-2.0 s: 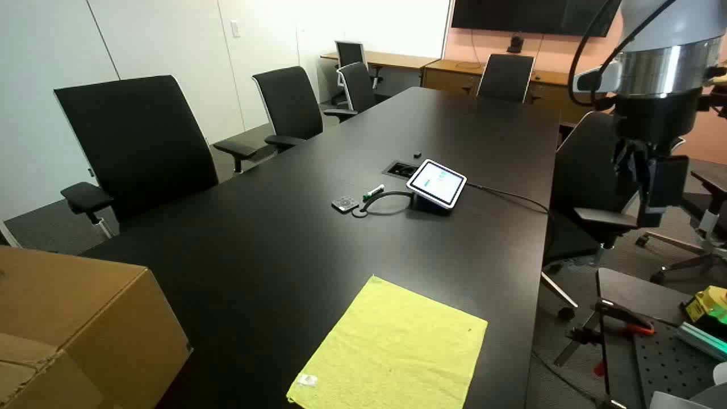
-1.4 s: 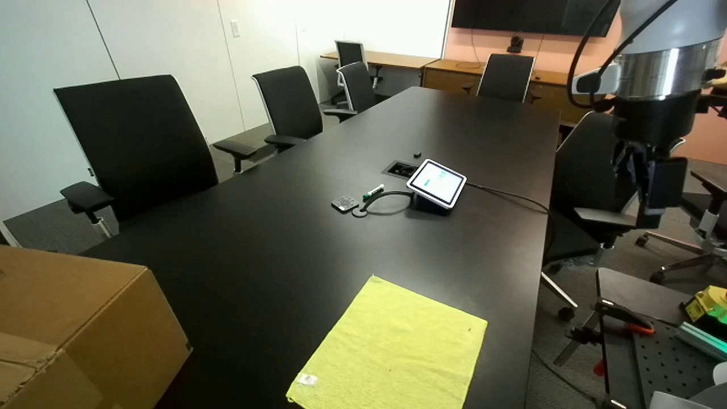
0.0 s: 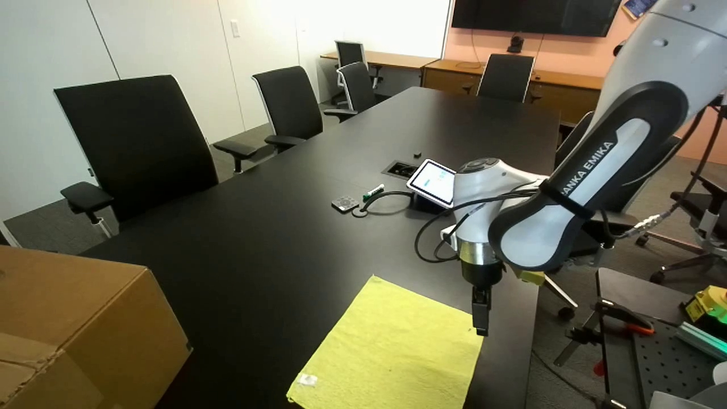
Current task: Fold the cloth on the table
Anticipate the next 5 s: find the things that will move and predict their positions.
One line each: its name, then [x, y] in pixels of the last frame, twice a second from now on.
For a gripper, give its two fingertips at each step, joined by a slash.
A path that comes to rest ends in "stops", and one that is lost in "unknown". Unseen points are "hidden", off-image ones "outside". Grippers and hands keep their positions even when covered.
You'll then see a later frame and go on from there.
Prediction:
yellow cloth: [395, 356] [395, 356] [395, 356] [396, 356] [398, 357] [398, 357] [397, 356] [390, 354] [381, 353] [375, 353] [374, 353]
gripper: [484, 303]/[483, 332] [485, 316]/[482, 345] [478, 315]/[472, 342] [476, 317]/[471, 344] [475, 325]/[472, 340] [475, 332]/[474, 336] [471, 330]/[471, 333] [450, 317]/[449, 319] [420, 299]/[418, 301] [393, 286]/[392, 288] [378, 270]/[370, 277]

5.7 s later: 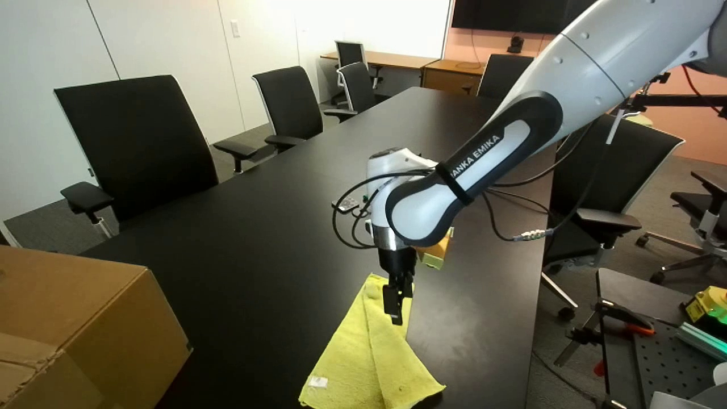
yellow cloth: [373, 354] [373, 354] [373, 354] [373, 354] [373, 354] [372, 354] [370, 354] [368, 354] [363, 352] [358, 352] [355, 352]
gripper: [408, 295]/[398, 320] [426, 332]/[431, 368] [421, 356]/[429, 398] [421, 357]/[426, 399] [423, 358]/[425, 400] [423, 362]/[425, 404] [421, 375]/[422, 394] [422, 379]/[422, 381] [399, 355]/[398, 357] [373, 361]/[372, 363] [345, 368]/[344, 371]

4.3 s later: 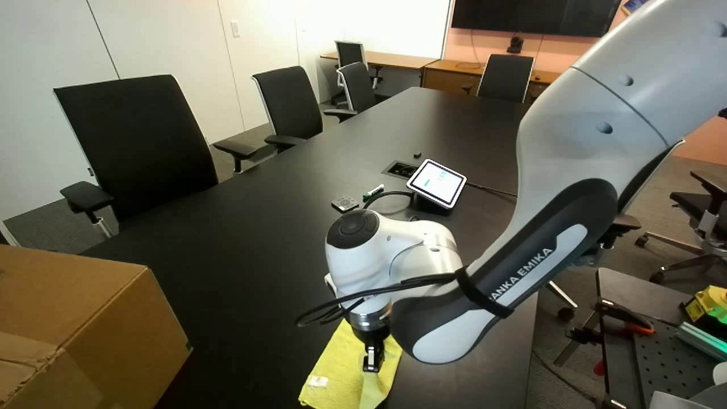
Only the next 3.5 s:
yellow cloth: [359, 351] [357, 353] [350, 350] [343, 347] stops
gripper: [380, 354]/[380, 356] [354, 370]/[353, 372] [333, 360]/[332, 362] [317, 347]/[314, 356] [306, 298]/[289, 326] [381, 265]/[368, 296] [459, 239]/[455, 268] [514, 218]/[517, 245]

